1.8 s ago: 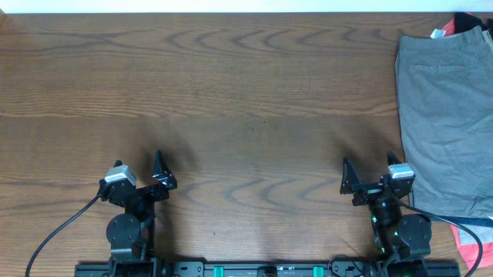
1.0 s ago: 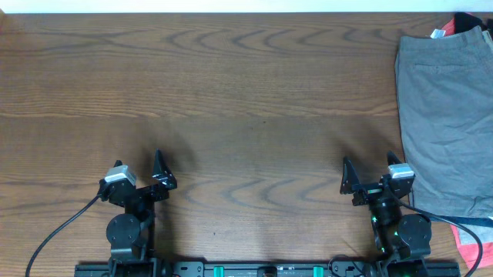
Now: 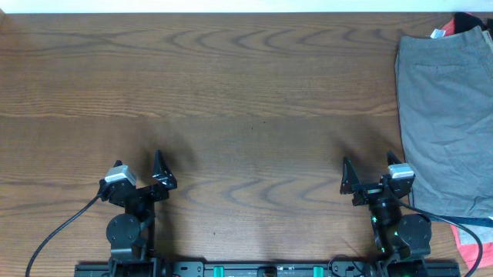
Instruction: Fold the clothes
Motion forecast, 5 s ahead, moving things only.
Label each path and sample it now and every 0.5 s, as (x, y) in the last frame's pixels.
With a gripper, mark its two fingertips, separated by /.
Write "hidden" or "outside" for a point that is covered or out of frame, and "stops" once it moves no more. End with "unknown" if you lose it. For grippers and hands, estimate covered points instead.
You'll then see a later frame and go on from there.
robot's right gripper: (346, 158)/(386, 152) (328, 168)/(355, 156) (343, 166)/(371, 143) (357, 72)/(404, 69) (376, 54)/(418, 49) (396, 82)/(431, 76) (393, 75)/(427, 70) (392, 81)/(425, 77) (404, 83)/(414, 82) (411, 81)/(411, 81) (415, 76)/(415, 76)

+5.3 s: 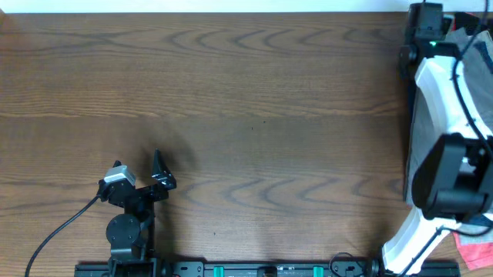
grey shorts: (453, 120) (419, 128) (302, 125) (260, 140) (250, 145) (250, 145) (250, 145) (256, 141) (274, 130) (284, 125) (284, 125)
robot's right gripper: (432, 59)/(432, 59) (366, 58)/(366, 58) (226, 113)/(226, 113) (182, 160)/(209, 146) (294, 119)/(333, 120) (323, 146)/(360, 154) (318, 158)/(340, 164) (328, 159)/(328, 159) (355, 116)/(355, 116) (353, 100)/(388, 108) (302, 102)/(310, 101)

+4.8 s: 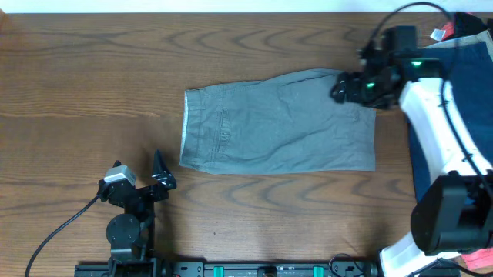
robot's left gripper: (120, 163)/(157, 152) (120, 163)/(157, 152) (120, 163)/(157, 152) (120, 163)/(157, 152) (120, 163)/(157, 152) (120, 163)/(157, 152) (120, 163)/(157, 152) (150, 153)/(179, 152) (165, 142)/(195, 147) (173, 123)/(205, 117) (183, 119)/(210, 112)
robot's right gripper: (331, 93)/(360, 97) (255, 120)/(255, 120) (224, 159)/(224, 159) (216, 168)/(216, 168) (224, 150)/(235, 147) (311, 99)/(348, 105) (336, 95)/(372, 105) stops

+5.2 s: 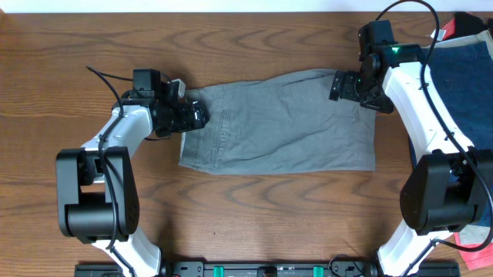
grey shorts: (284, 125) (286, 126) (277, 128) (243, 130) (209, 131) (205, 132) (220, 132) (222, 132) (222, 132) (226, 132) (226, 132)
robot's left gripper: (179, 125)/(208, 118) (185, 131)/(212, 125) (201, 145)/(203, 144) (168, 151)/(168, 150) (122, 126)/(123, 125) (177, 111)/(178, 111) (226, 118)/(227, 118) (229, 125)/(247, 128) (226, 119)/(248, 122) (225, 124)/(242, 126) (250, 151)/(256, 151)

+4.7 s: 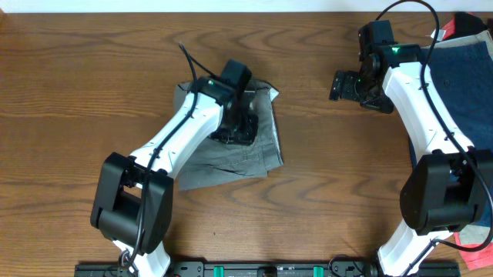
robot's left gripper: (241, 140)/(250, 141) (256, 158)/(262, 158) (270, 167)/(276, 168) (267, 171)/(272, 172) (259, 117)/(265, 119) (250, 107)/(256, 108) (254, 104)/(259, 104) (235, 85)/(267, 87) (125, 114)/(162, 98) (162, 147)/(188, 132) (183, 145)/(198, 137)

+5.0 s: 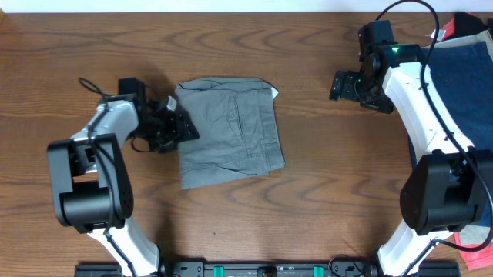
grey shorts: (227, 131) (219, 115) (146, 103) (78, 91) (123, 82) (137, 79) (126, 76) (110, 71) (113, 61) (113, 54) (112, 50)
robot's left gripper: (183, 145)/(198, 137) (195, 133)/(196, 132) (121, 107)/(121, 107) (75, 124)/(76, 123) (131, 113)/(131, 113) (137, 115)/(137, 114) (143, 95)/(143, 94) (108, 103)/(108, 102) (117, 92)/(117, 91) (119, 84)/(119, 84) (119, 80)/(121, 72)

